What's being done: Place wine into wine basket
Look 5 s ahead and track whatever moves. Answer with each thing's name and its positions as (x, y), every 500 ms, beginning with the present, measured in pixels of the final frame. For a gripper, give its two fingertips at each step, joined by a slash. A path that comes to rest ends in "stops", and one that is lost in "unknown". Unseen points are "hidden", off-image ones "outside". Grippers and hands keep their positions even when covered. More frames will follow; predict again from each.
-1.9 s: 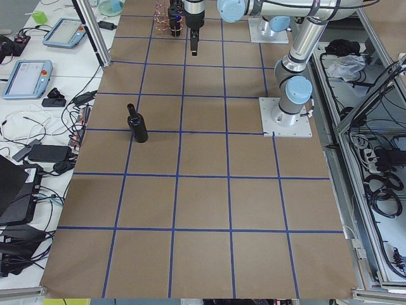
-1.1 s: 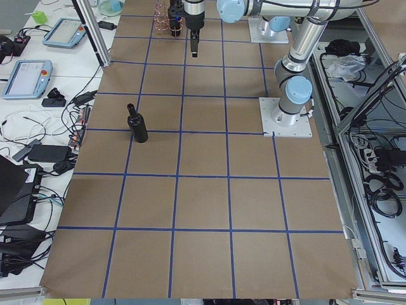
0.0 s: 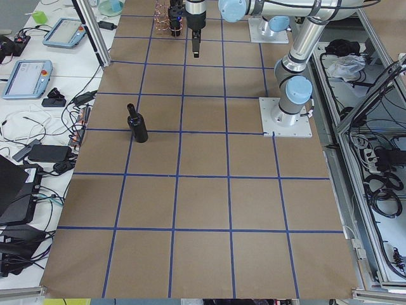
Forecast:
robot's left gripper: (197, 58)/(197, 45) (193, 68)/(193, 54) (181, 80)/(182, 65) (159, 96)/(163, 80) (144, 109)/(149, 93) (136, 118)/(141, 101) (133, 122)/(138, 106) (132, 121)/(136, 106) (132, 119)/(136, 107) (133, 118)/(136, 110) (134, 116)/(136, 110)

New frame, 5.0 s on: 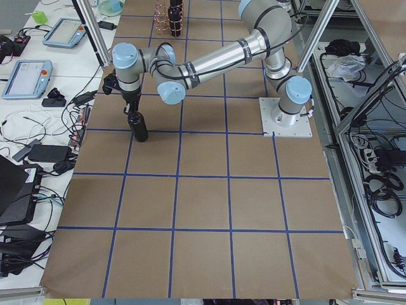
dark wine bottle: (138, 125) (146, 105) (155, 86) (163, 66) (171, 62) (178, 59) (185, 56) stops
robot's left gripper: (134, 116)/(136, 110) (134, 99)/(136, 94) (144, 72)/(145, 67) (164, 54)/(164, 50) (179, 48)/(179, 44) (185, 47)/(185, 43) (186, 46)/(187, 42) (187, 47)/(189, 39) (186, 42)/(188, 30) (184, 30)/(185, 17) (178, 41)/(179, 28)

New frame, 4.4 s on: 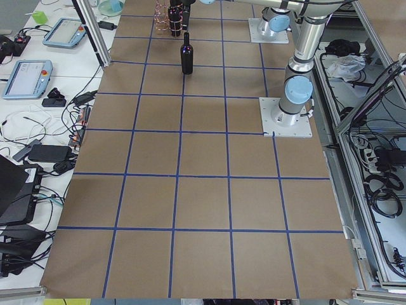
dark wine bottle: (187, 56) (187, 56) (187, 56) (187, 56) (187, 56) (187, 56) (187, 56) (187, 56) (187, 55) (187, 53) (189, 29)
robot's left gripper: (185, 30)/(186, 18) (178, 39)/(180, 26) (179, 50)/(180, 36) (181, 51)/(182, 38) (181, 52)/(182, 39) (182, 52)/(183, 38) (183, 50)/(185, 36) stops
robot's right gripper: outside outside outside (190, 11)/(192, 2) (190, 23)/(192, 13) (188, 29)/(190, 18) (183, 41)/(185, 30) (182, 44)/(185, 34) (184, 44)/(185, 39) (184, 40)/(185, 37) (185, 16)/(186, 12)

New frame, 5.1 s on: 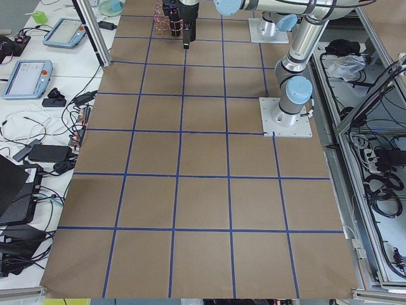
robot's right gripper: (186, 6)/(187, 2) outside outside outside outside outside outside outside outside outside outside

